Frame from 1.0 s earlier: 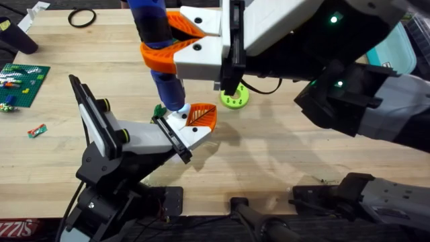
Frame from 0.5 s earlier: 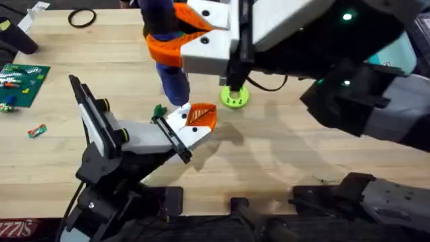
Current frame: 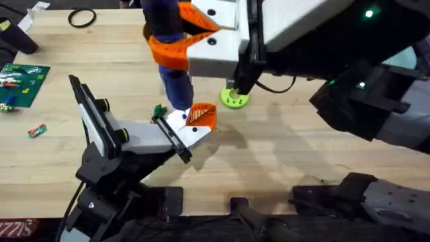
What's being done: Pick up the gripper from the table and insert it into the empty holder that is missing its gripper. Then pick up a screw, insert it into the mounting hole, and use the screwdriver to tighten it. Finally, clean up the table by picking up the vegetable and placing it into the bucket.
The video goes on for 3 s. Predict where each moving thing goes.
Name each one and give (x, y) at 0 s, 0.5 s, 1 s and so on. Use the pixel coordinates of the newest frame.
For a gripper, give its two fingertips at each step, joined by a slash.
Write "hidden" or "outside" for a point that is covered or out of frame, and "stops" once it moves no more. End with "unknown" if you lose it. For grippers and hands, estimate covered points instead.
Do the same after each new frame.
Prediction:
blue electric screwdriver: (167, 39) (166, 43) (165, 45) (164, 45) (163, 46) stops
right gripper: (148, 38)/(150, 11) (149, 43)/(150, 17) (149, 45)/(150, 20) (148, 46)/(150, 22) (147, 46)/(148, 22) (146, 48)/(147, 23) (144, 48)/(145, 23)

